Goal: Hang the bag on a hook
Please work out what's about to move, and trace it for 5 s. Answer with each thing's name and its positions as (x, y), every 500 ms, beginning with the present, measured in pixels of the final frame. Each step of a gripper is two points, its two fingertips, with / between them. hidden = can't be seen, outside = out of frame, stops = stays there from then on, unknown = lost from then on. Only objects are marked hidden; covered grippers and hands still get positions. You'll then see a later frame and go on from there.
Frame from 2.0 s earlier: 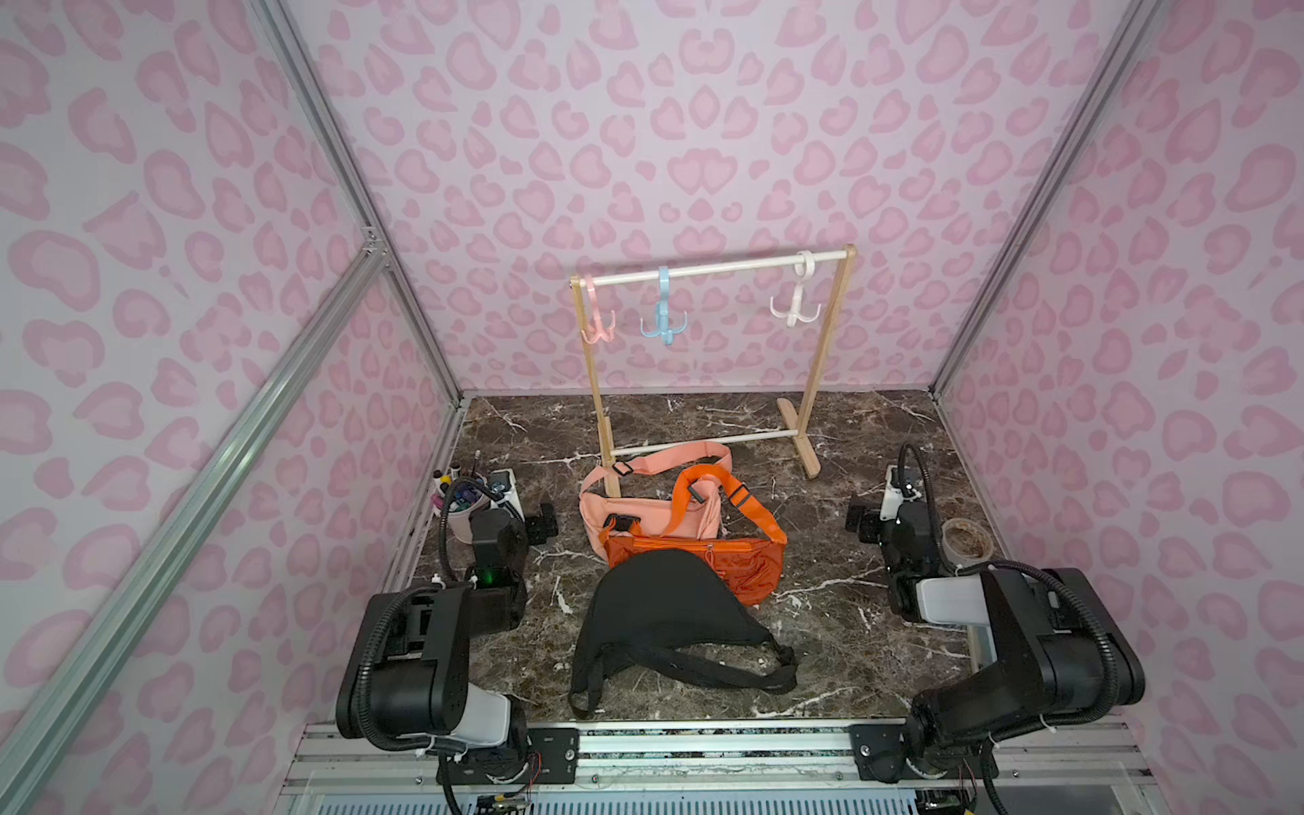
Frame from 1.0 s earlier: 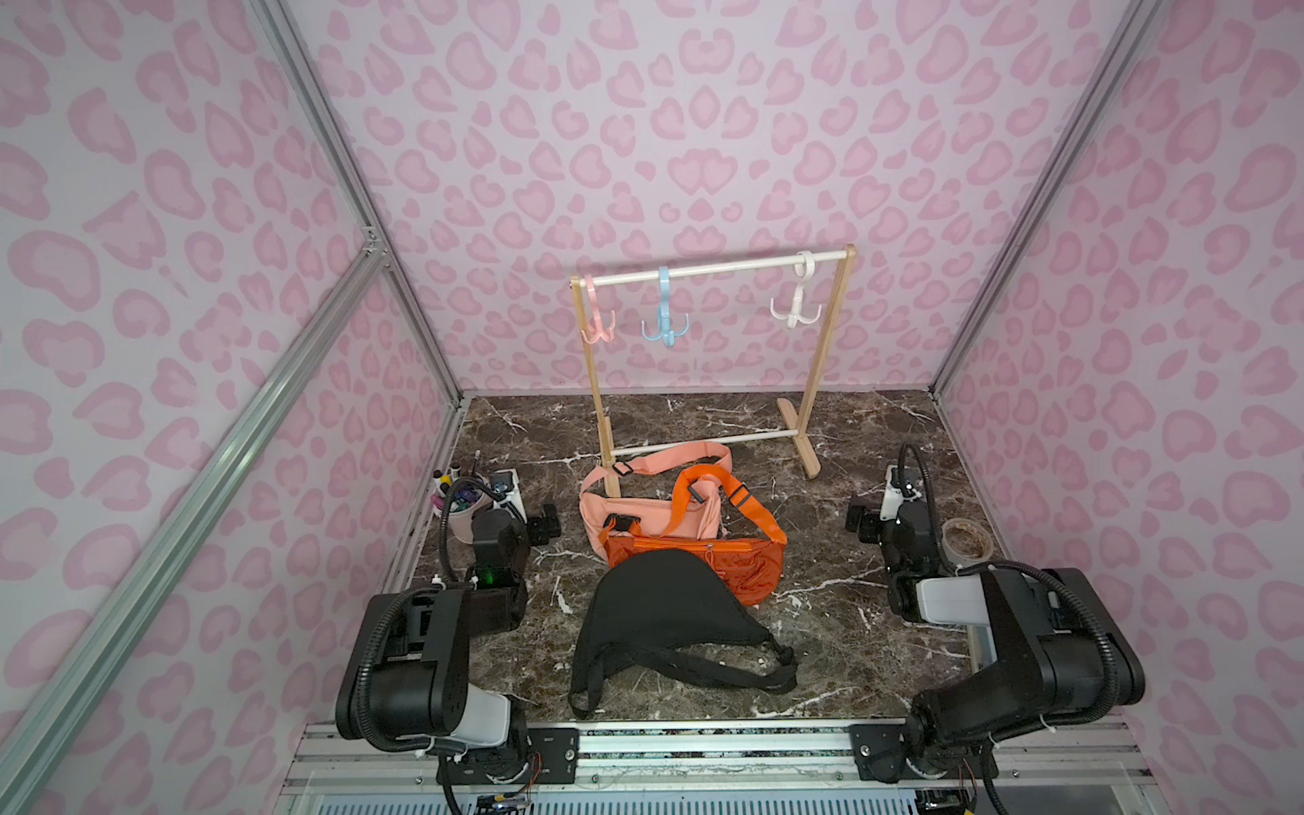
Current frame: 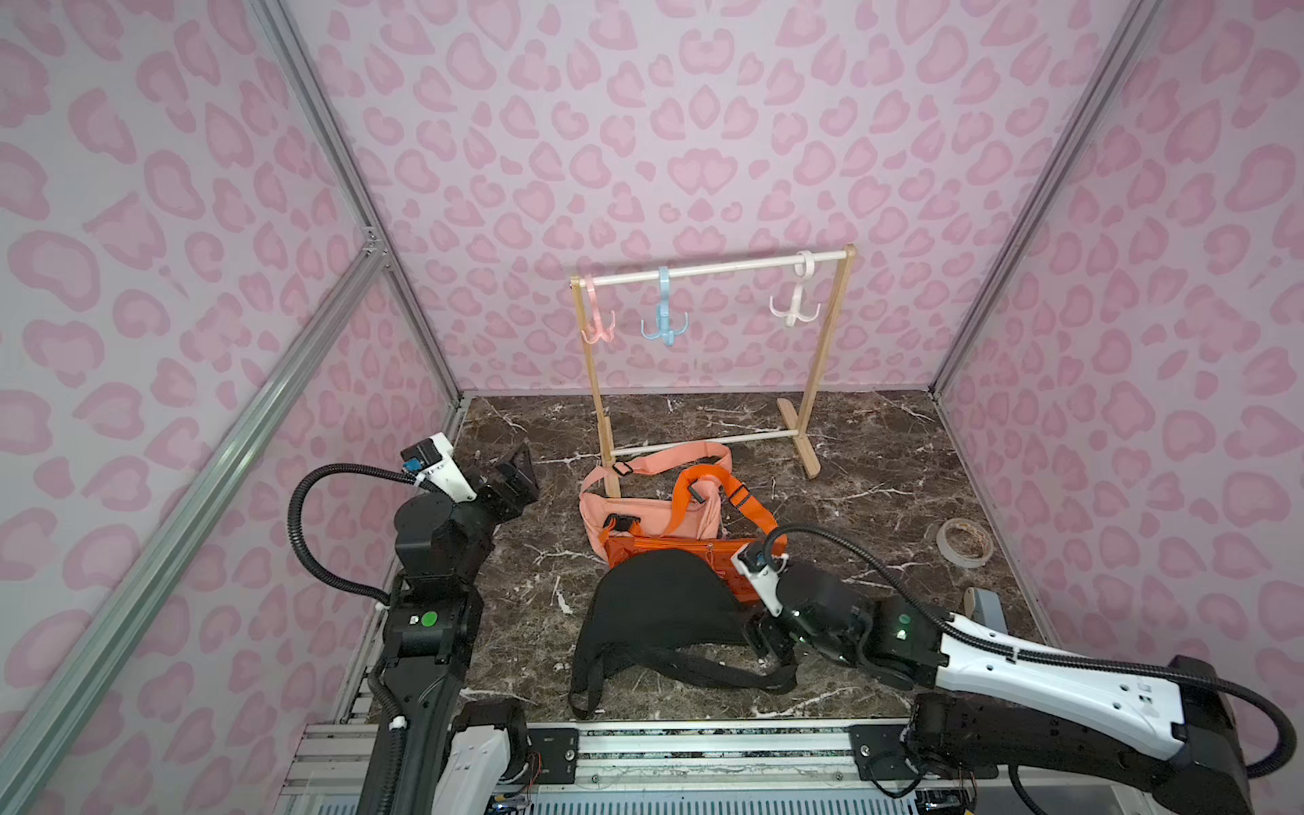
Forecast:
black sling bag: (670, 619) (670, 619) (670, 619) (666, 606) (673, 590) (674, 579) (672, 563) (650, 522) (588, 480) (576, 454) (572, 441)
robot's left gripper: (477, 467)/(524, 446) (464, 480)/(514, 458) (456, 483)/(508, 461) (533, 449)/(577, 447) (626, 483)/(656, 500) (643, 513)/(673, 535) (659, 524)/(664, 527) (575, 426)/(579, 427) (509, 345)/(512, 345) (522, 323)/(525, 323) (540, 313)/(543, 313)
robot's right gripper: (730, 614)/(762, 581) (715, 688)/(737, 652) (703, 674)/(705, 670) (701, 572)/(702, 571) (702, 516)/(703, 515) (710, 485)/(711, 484) (707, 466)/(708, 465) (665, 415)/(667, 414) (608, 352)/(609, 352) (613, 348)/(614, 348) (624, 341)/(625, 341)

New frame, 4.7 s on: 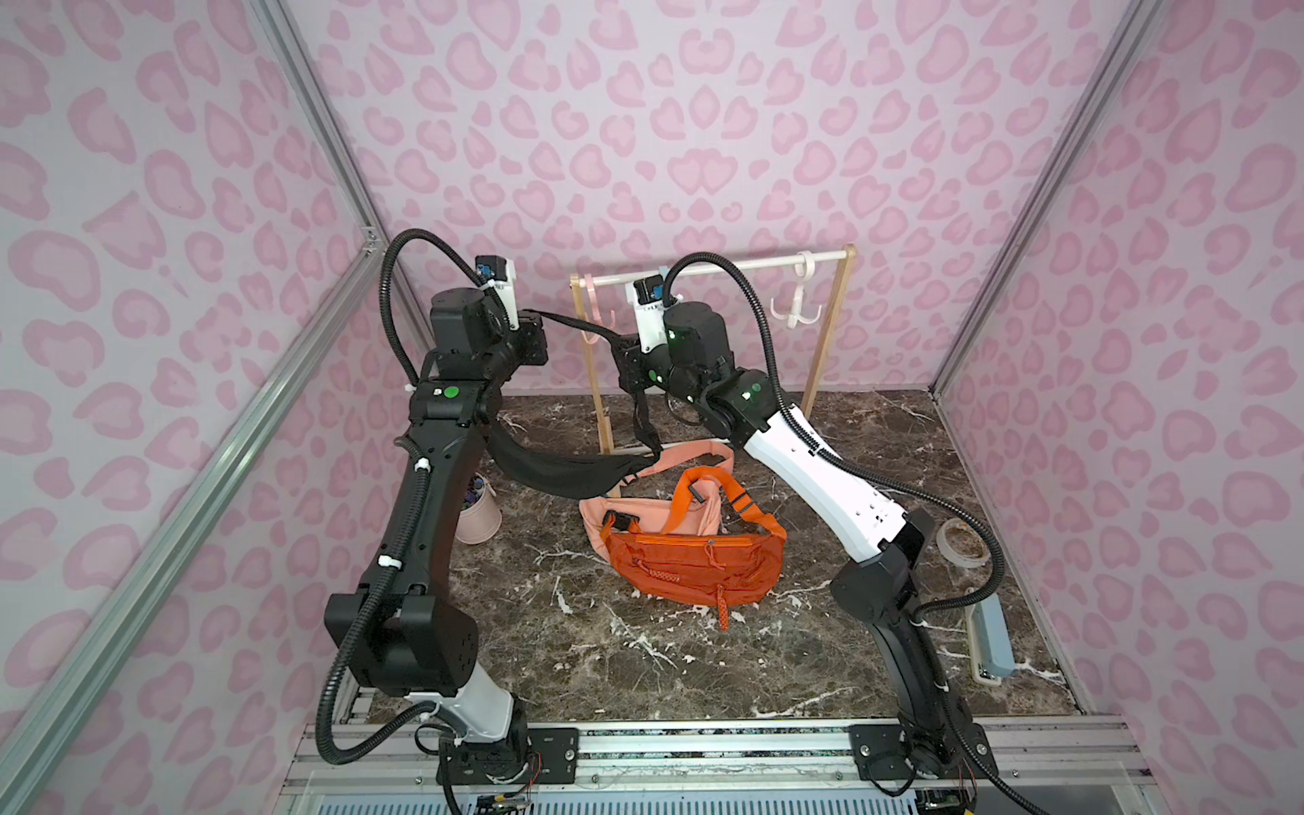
robot's left gripper: (528, 314)/(531, 314) (543, 315)/(546, 315) (524, 343)/(540, 342) (483, 334)/(539, 326) (440, 364)/(498, 344) (438, 408)/(499, 391) (453, 421)/(515, 407) (565, 428)/(606, 436) (627, 463)/(665, 486) (625, 508)/(661, 546) (654, 508)/(678, 556)
robot's right gripper: (618, 341)/(619, 340) (624, 345)/(626, 344) (628, 369)/(650, 363) (675, 420)/(712, 407) (756, 502)/(786, 499) (735, 502)/(757, 500) (741, 473)/(743, 473) (737, 457)/(739, 455) (742, 458)/(745, 457) (748, 450)/(750, 449) (739, 445)/(742, 443)

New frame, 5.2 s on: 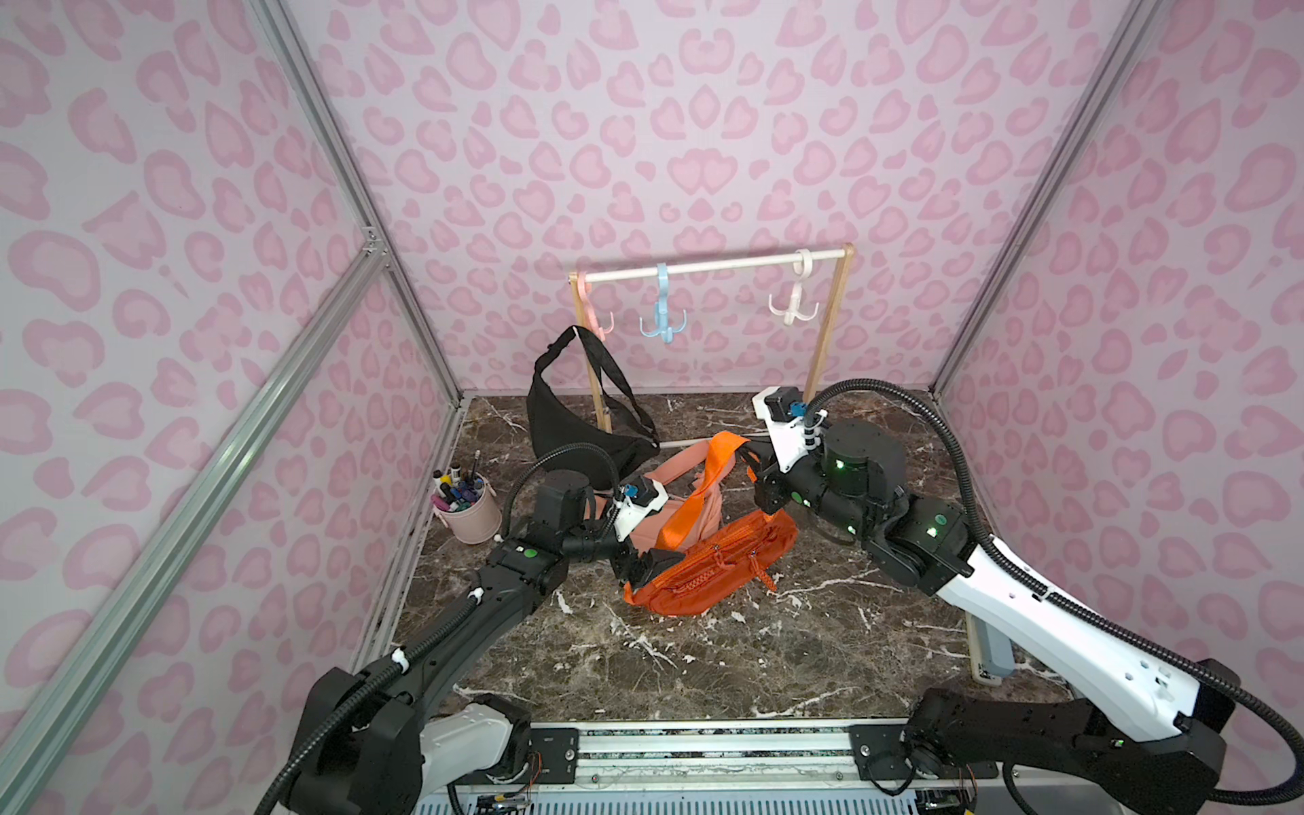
orange waist bag: (713, 550) (721, 545) (723, 542) (714, 512) (687, 456) (678, 435) (674, 422) (671, 414) (667, 414) (661, 420) (660, 428)
robot's left gripper: (661, 511)/(683, 556) (666, 504)/(679, 527) (688, 516)/(699, 543) (673, 473)/(674, 475) (609, 376)/(611, 377) (589, 342)/(591, 343) (591, 338)/(593, 338) (594, 331)/(597, 332) (597, 332)/(599, 332) (588, 349)/(604, 351) (570, 356)/(621, 361)
robot's right gripper: (736, 443)/(738, 442) (732, 435)/(734, 433) (724, 439)/(726, 437) (737, 401)/(740, 400) (744, 355)/(747, 355) (727, 341)/(730, 340) (723, 332)/(725, 331) (721, 322)/(723, 321) (716, 321)/(718, 320) (710, 341)/(718, 340) (702, 341)/(730, 336)

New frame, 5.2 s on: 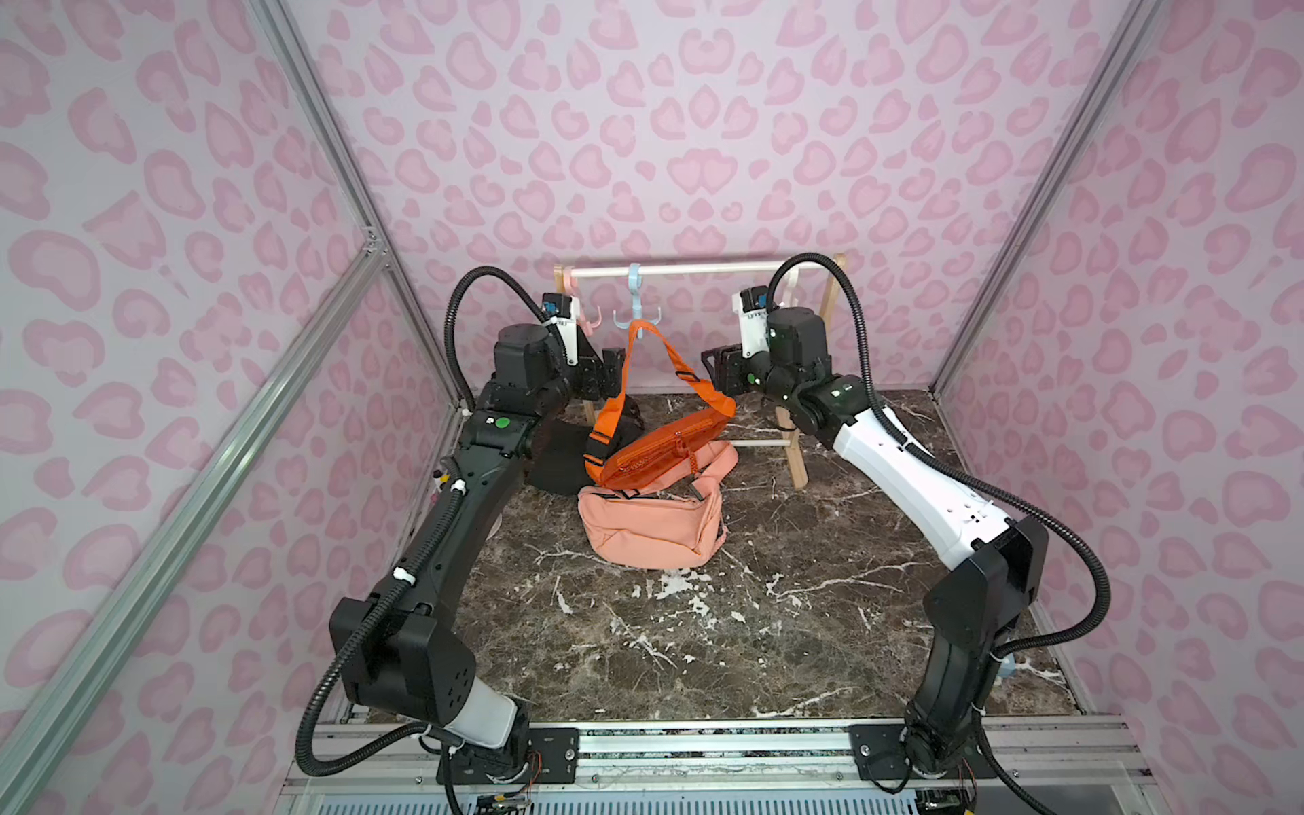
pink waist bag: (654, 518) (654, 518) (654, 518) (654, 518) (652, 522) (651, 539) (663, 547) (678, 549) (686, 551) (692, 552) (697, 547)
robot's left gripper: (570, 347)/(623, 352) (543, 358)/(600, 362) (513, 383)/(575, 384) (501, 404)/(565, 405) (509, 409)/(571, 410) (584, 424)/(630, 436) (643, 458)/(669, 467) (646, 481)/(679, 502) (655, 469)/(682, 511) (678, 473)/(701, 520) (684, 473)/(701, 504)
robot's right gripper: (703, 356)/(732, 350) (723, 452)/(751, 447) (729, 479)/(752, 487) (710, 467)/(722, 474) (703, 461)/(704, 462) (693, 500)/(694, 500) (724, 484)/(725, 483) stops

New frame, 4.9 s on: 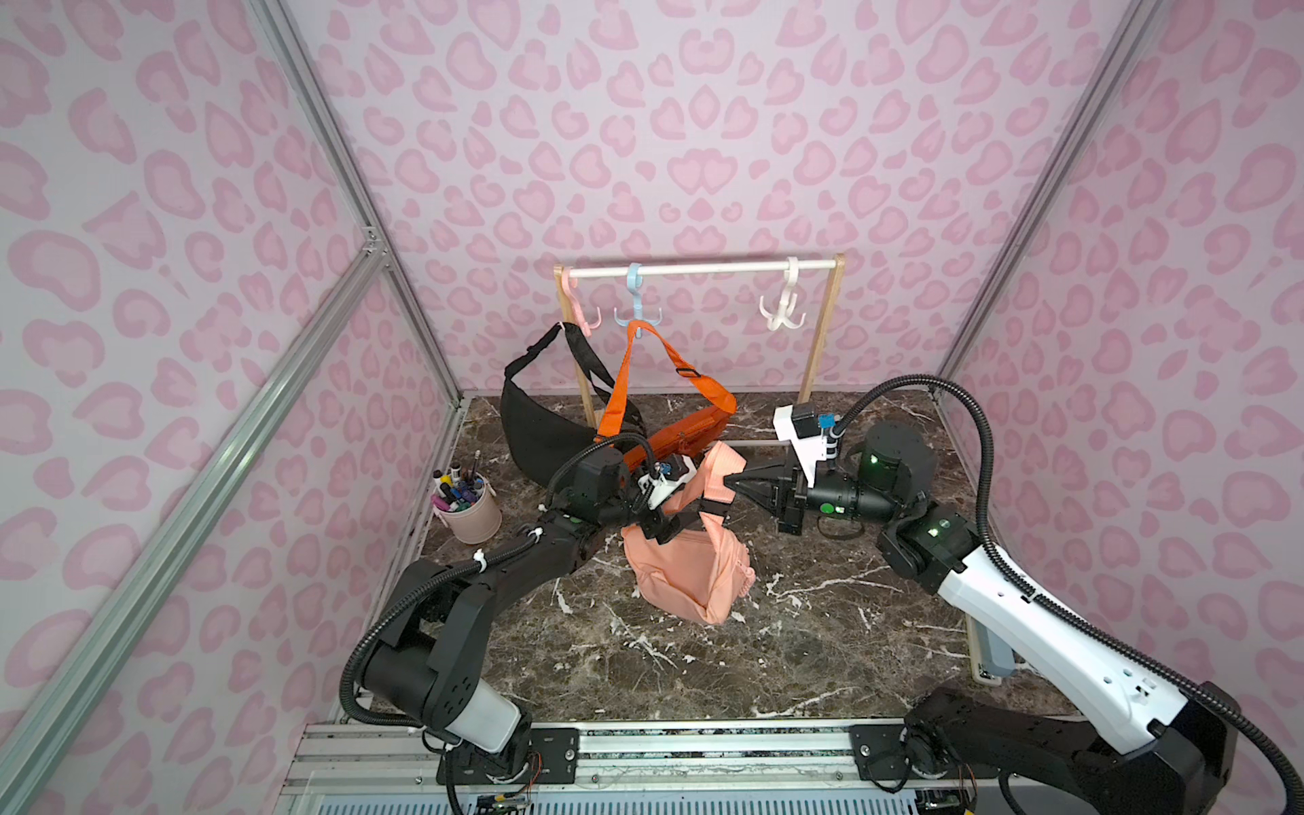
pink waist bag: (693, 552) (707, 534) (733, 501) (650, 477) (674, 478) (675, 489) (715, 477) (762, 430) (767, 420) stops
robot's left gripper: (684, 475)/(703, 514) (684, 442)/(686, 444) (673, 384)/(675, 386) (697, 362)/(699, 364) (698, 361)/(701, 363) (699, 367)/(701, 368) (688, 358)/(691, 359) (698, 317)/(700, 318) (696, 310)/(699, 311) stops
robot's right gripper: (724, 480)/(724, 478) (762, 468)/(763, 467) (855, 440)/(857, 440) (778, 454)/(807, 445) (703, 506)/(736, 486) (702, 483)/(718, 477) (770, 437)/(772, 437) (829, 365)/(830, 365) (838, 339)/(840, 339) (832, 334)/(833, 334) (831, 326)/(833, 326)

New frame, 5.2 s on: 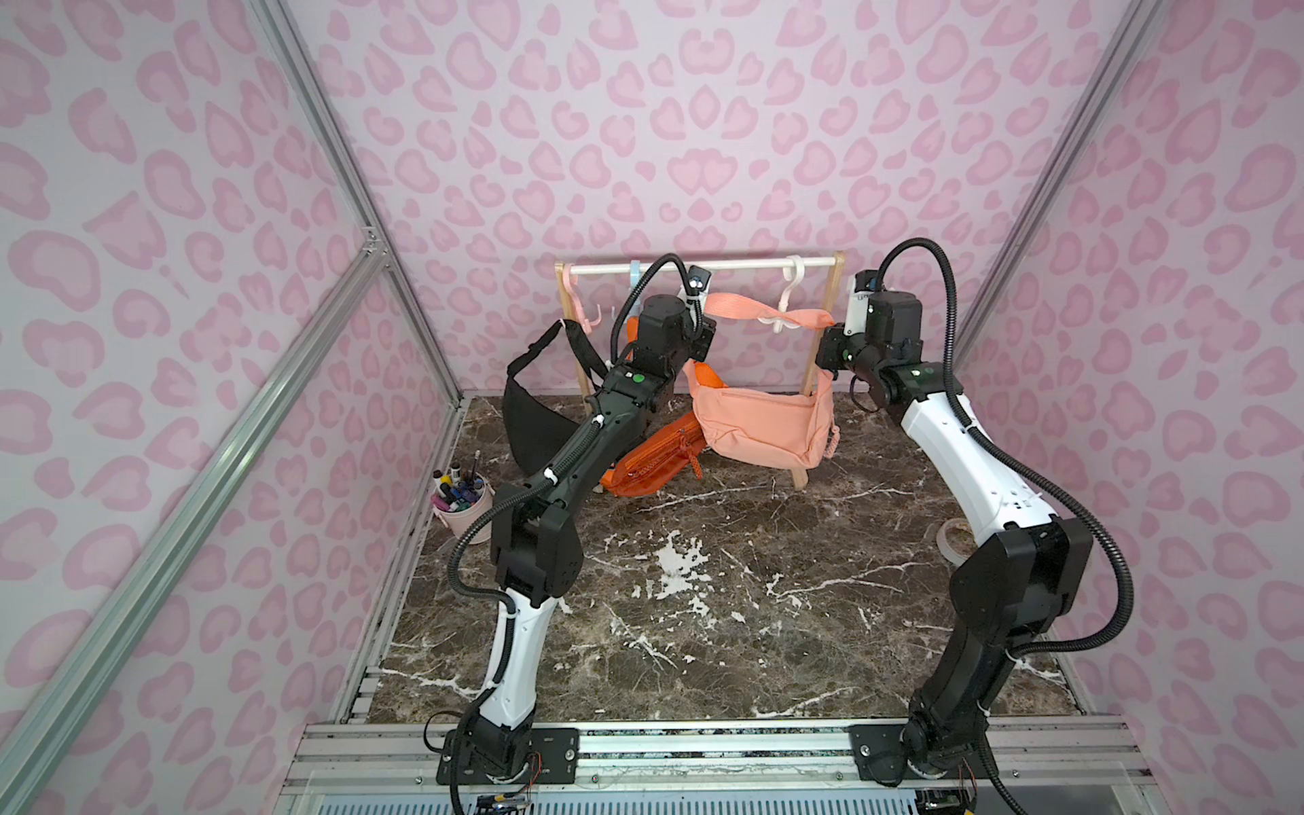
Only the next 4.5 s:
pink waist bag: (766, 414) (762, 423) (751, 438) (742, 448) stops
robot's left gripper: (695, 305)/(697, 305) (695, 326)/(698, 327) (677, 333)/(711, 345) (666, 318)/(718, 336) (612, 328)/(674, 345) (506, 442)/(569, 441) (480, 495)/(535, 485) (493, 504)/(546, 497) stops
robot's right gripper: (828, 332)/(830, 332) (818, 360)/(819, 360) (805, 370)/(831, 373) (823, 356)/(863, 360) (836, 397)/(890, 399) (864, 482)/(921, 488) (867, 503)/(921, 511) stops

